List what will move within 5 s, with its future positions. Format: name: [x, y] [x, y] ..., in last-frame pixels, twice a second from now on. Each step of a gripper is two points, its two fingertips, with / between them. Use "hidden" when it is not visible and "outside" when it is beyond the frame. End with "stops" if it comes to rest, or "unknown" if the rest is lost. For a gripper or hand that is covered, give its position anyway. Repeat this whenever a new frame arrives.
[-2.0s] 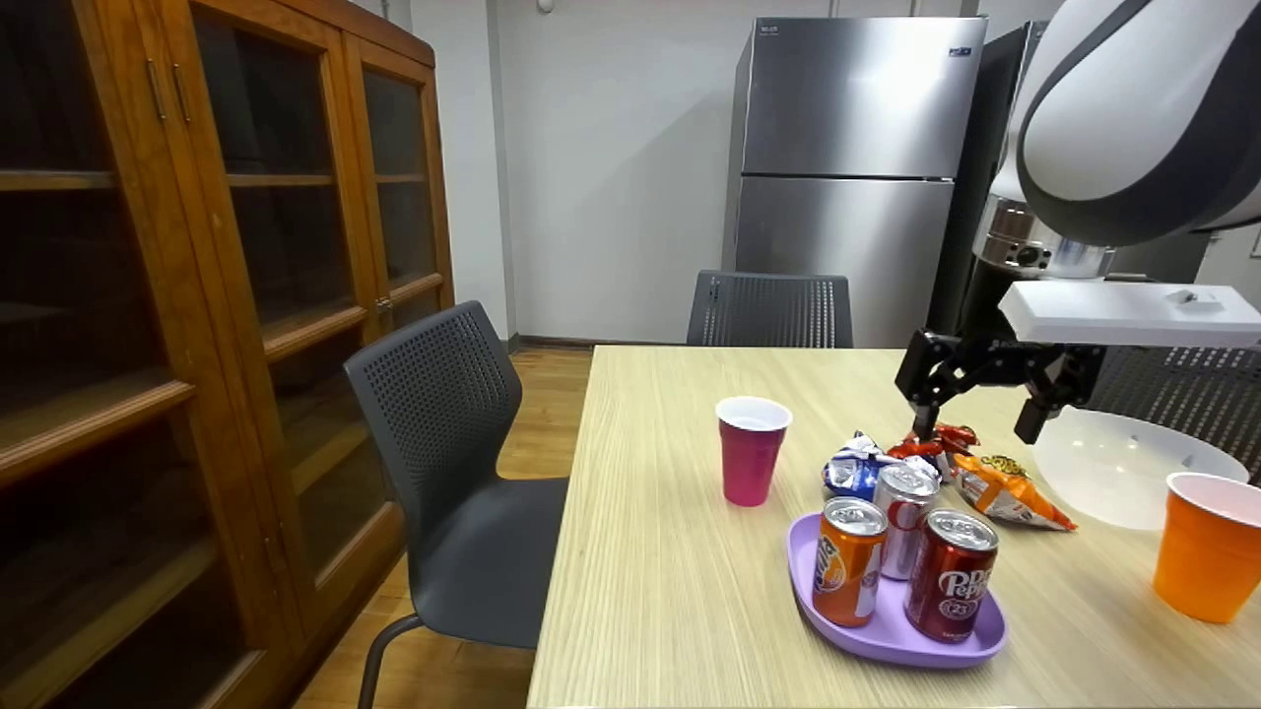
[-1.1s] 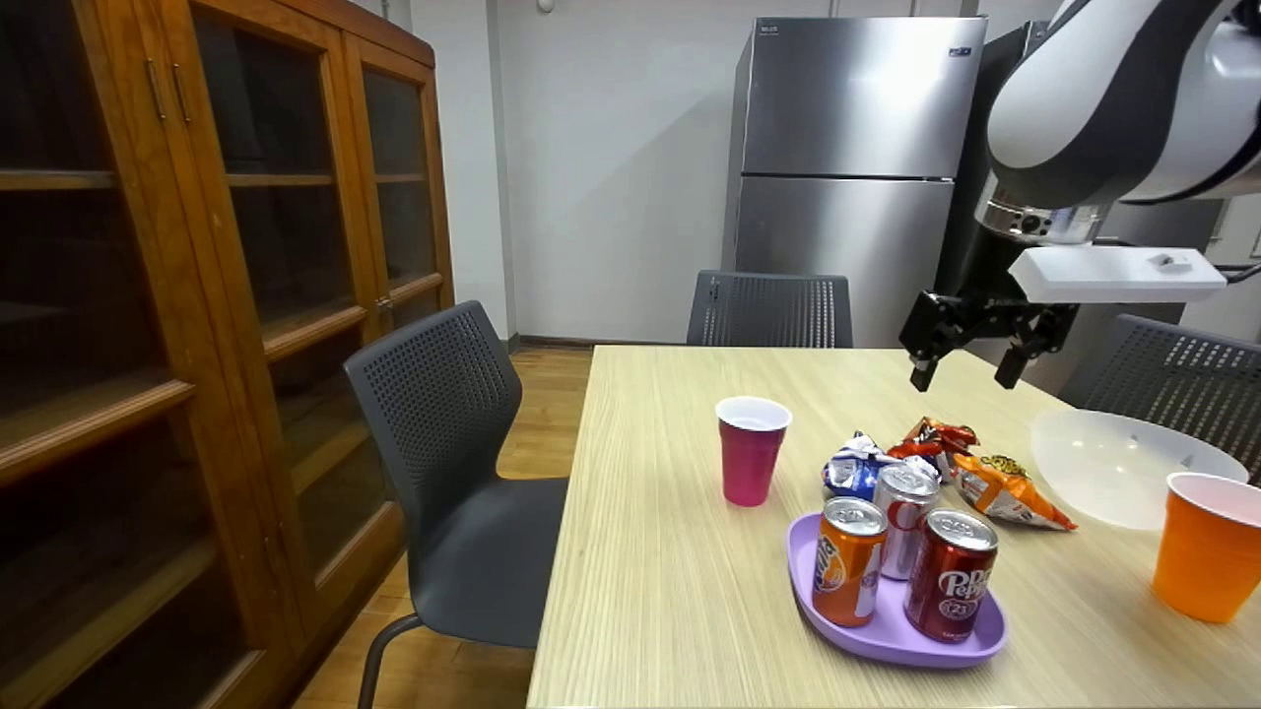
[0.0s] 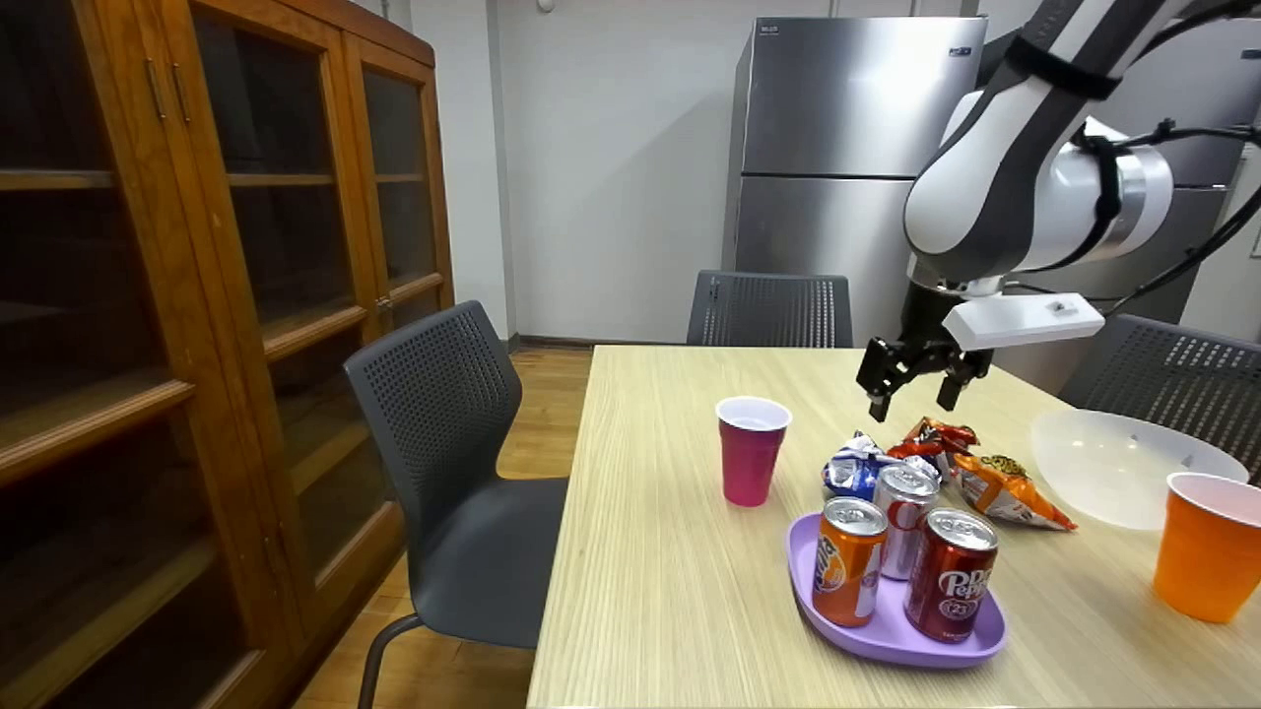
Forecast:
blue chip bag: [879, 473] [879, 473] [879, 473] [879, 475] [883, 474] [887, 473] [888, 471] [887, 447] [904, 404] [943, 374] [1010, 373]
gripper: [939, 406]/[879, 419] [928, 419]/[875, 439] [912, 427]/[866, 453] [906, 433]/[863, 462] [899, 444]/[873, 464] [886, 457]/[884, 458] [887, 457]/[886, 457] [885, 428]/[884, 428] [894, 380]/[894, 380] [939, 350]/[938, 351] [1010, 352]/[1010, 352]

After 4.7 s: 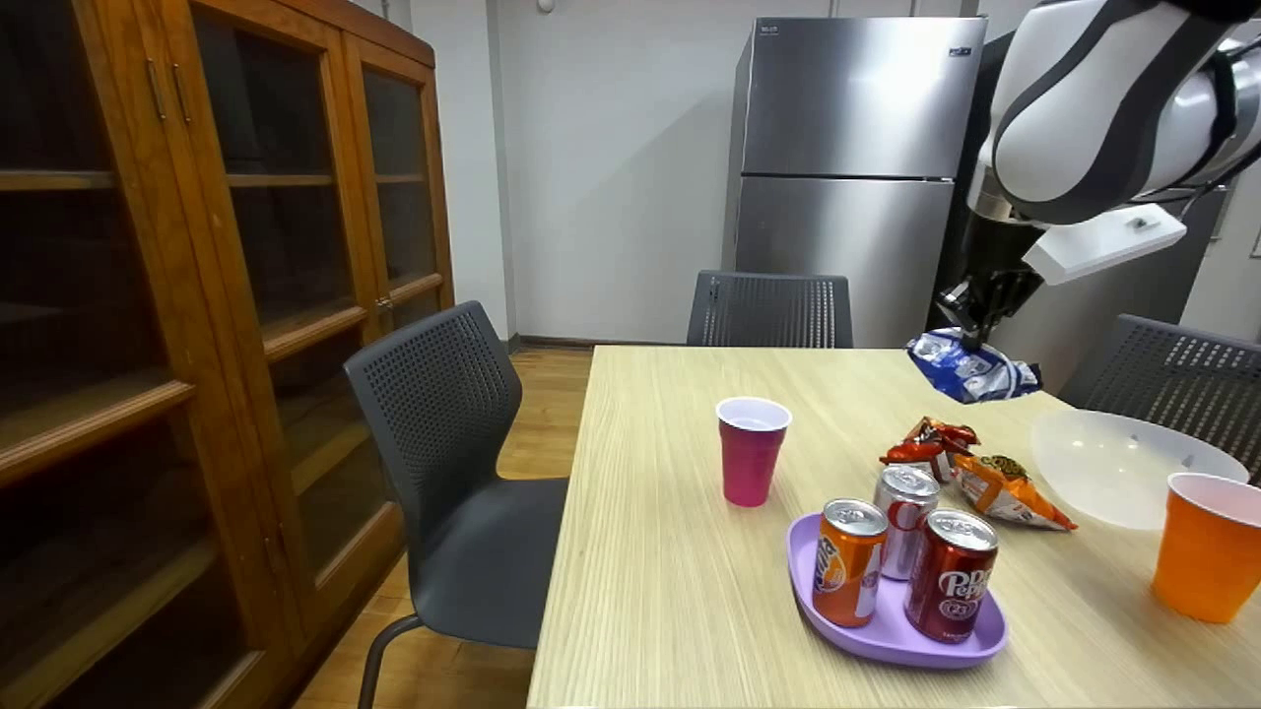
blue chip bag: [971, 368] [1044, 377] [1103, 394] [1140, 418] [1141, 438] [1128, 461] [1124, 478] stops
gripper: [971, 348]/[971, 348] [1043, 357]/[1042, 357] [1104, 372]/[1103, 372] [1142, 396]/[1141, 396] [1142, 419]/[1141, 419] [1134, 442]/[1133, 443] [1126, 466]/[1125, 466] [1125, 473]/[1124, 473] [1145, 471]/[1109, 470] [1168, 429]/[1084, 429] [1135, 387]/[1048, 386]

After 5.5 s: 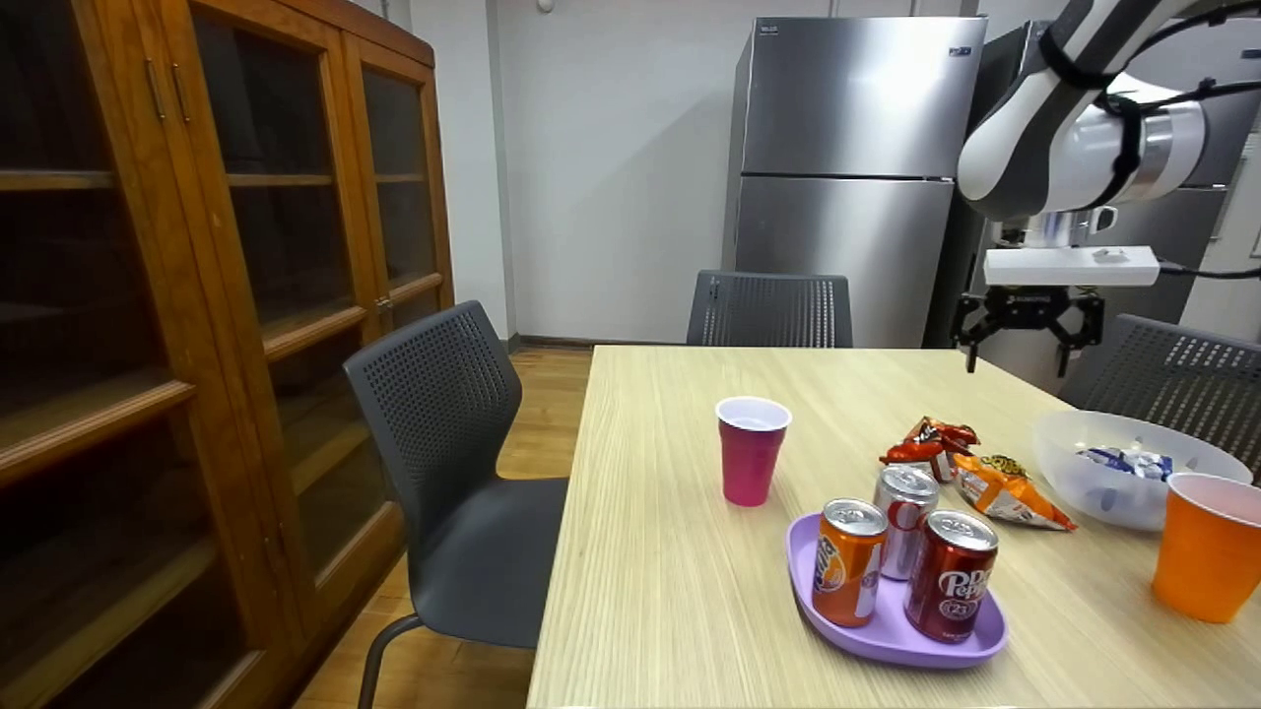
red chip bag: [932, 449] [932, 449] [932, 449] [932, 449] [932, 449] [932, 449] [930, 446] [927, 440] [924, 434] [944, 401] [986, 385]
gripper: [1057, 374]/[976, 372] [1025, 376]/[947, 374] [1023, 390]/[946, 388] [991, 403]/[919, 401] [964, 416]/[895, 414] [951, 424]/[884, 422] [928, 434]/[897, 433] [915, 436]/[914, 436] [914, 423]/[913, 423] [930, 383]/[929, 383] [980, 355]/[979, 355]

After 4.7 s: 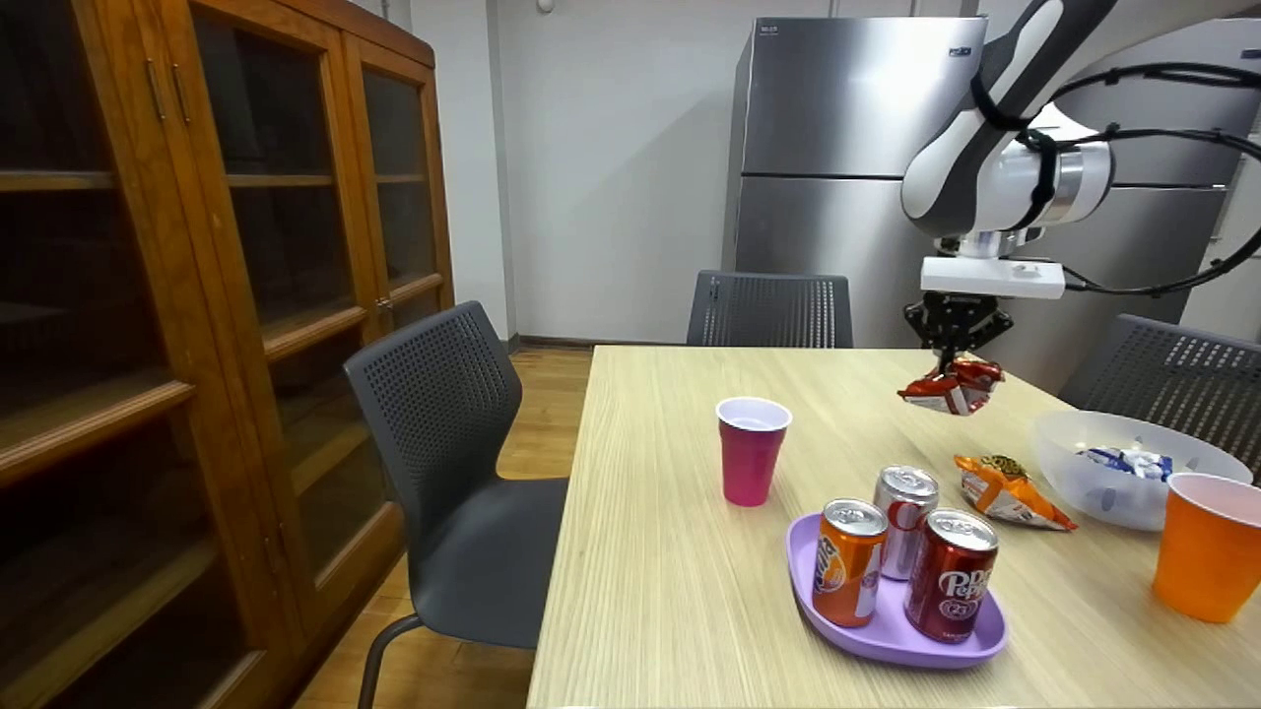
red chip bag: [952, 388] [1004, 384] [1056, 380] [1090, 401] [1099, 422] [1098, 441] [1100, 444] [1107, 445] stops
gripper: [944, 371]/[943, 371] [998, 352]/[997, 352] [1046, 363]/[1045, 363] [1079, 382]/[1078, 382] [1095, 411]/[1094, 411] [1084, 430]/[1084, 430] [1082, 436]/[1081, 436] [1096, 439]/[1067, 436] [1113, 422]/[1036, 414] [1097, 409]/[1013, 403] [1074, 413]/[995, 410]

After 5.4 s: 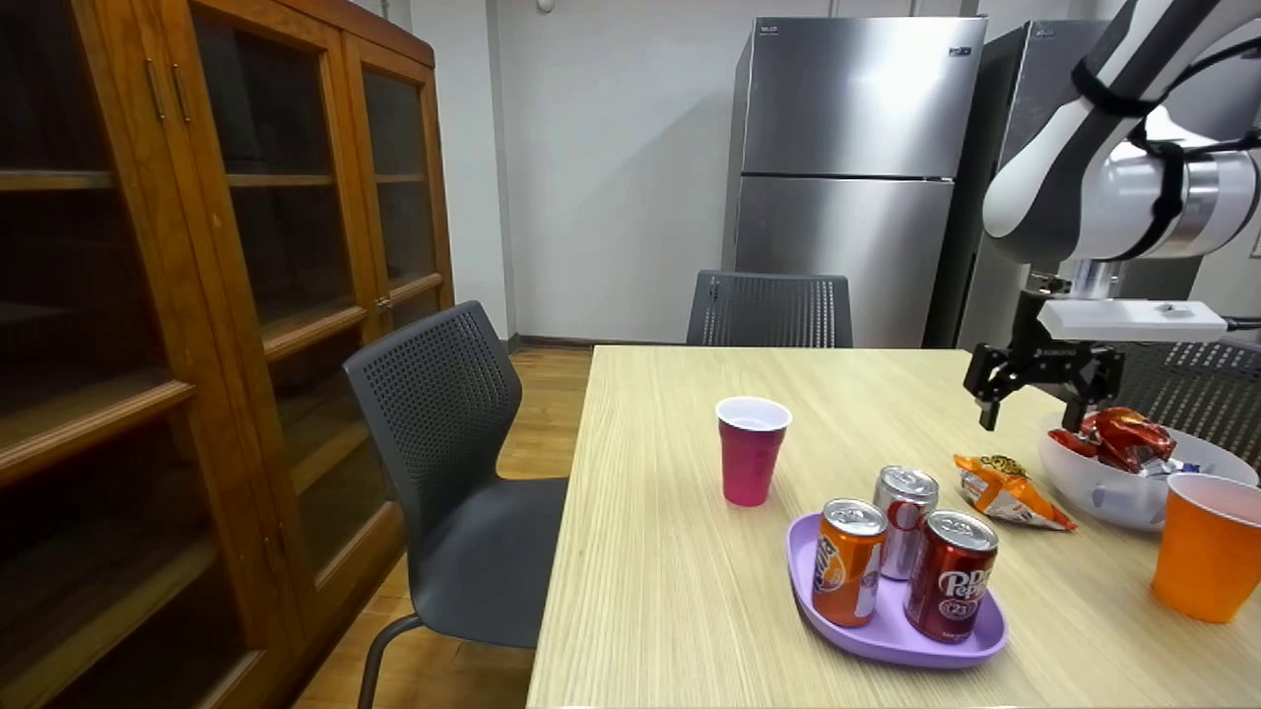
orange chip bag: [1009, 492] [1009, 492] [1009, 492] [1009, 492] [1010, 493] [1009, 493] [1001, 485] [1003, 463] [1019, 430] [1035, 397] [1065, 391]
gripper: [1065, 429]/[991, 430] [1065, 445]/[996, 447] [1054, 460]/[989, 461] [1037, 462]/[975, 463] [1023, 470]/[975, 470] [1004, 479]/[991, 479] [992, 474]/[991, 474] [984, 437]/[983, 437] [989, 388]/[988, 388] [1021, 371]/[1020, 371] [1066, 371]/[1065, 371]

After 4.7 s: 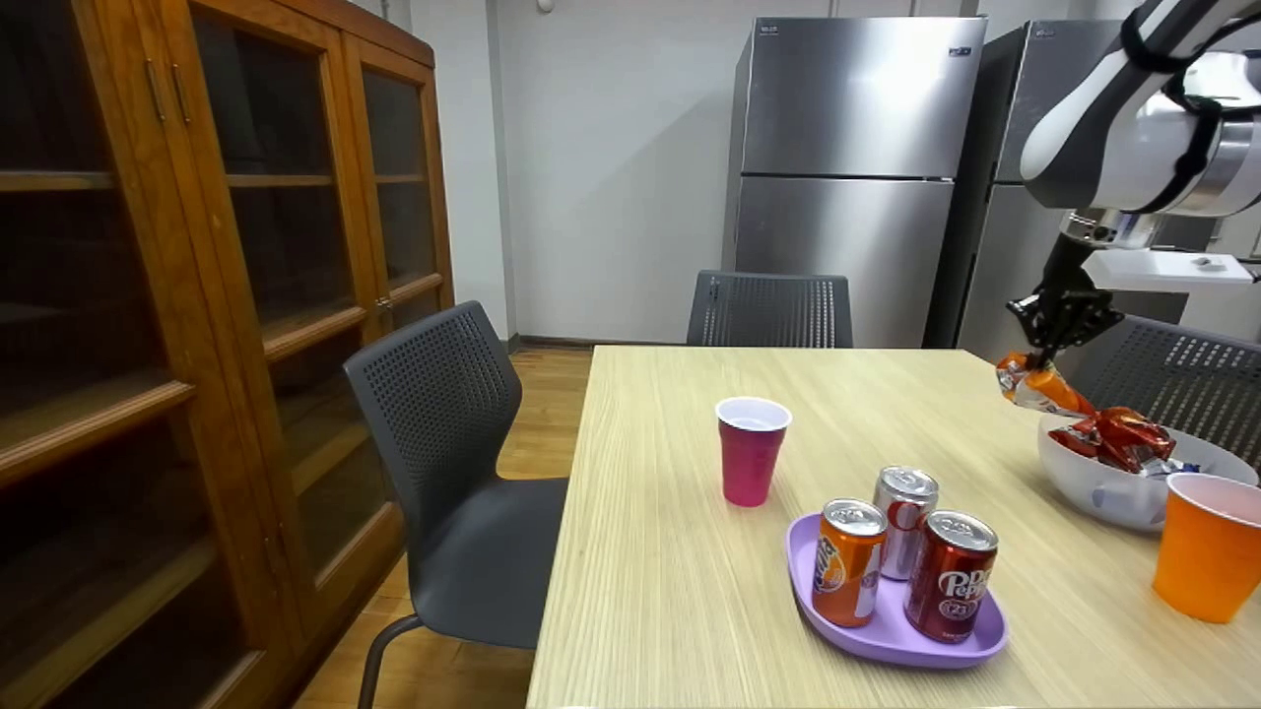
orange chip bag: [1040, 386] [1078, 394] [1115, 402] [1127, 420] [1139, 439] [1149, 451] stops
gripper: [1035, 370]/[1034, 370] [1080, 371]/[1078, 371] [1107, 382]/[1106, 382] [1130, 400]/[1128, 400] [1133, 421]/[1132, 421] [1146, 436]/[1144, 436] [1146, 442]/[1145, 442] [1147, 442]/[1143, 442] [1168, 437]/[1120, 437] [1187, 410]/[1109, 410] [1213, 407]/[1132, 408]

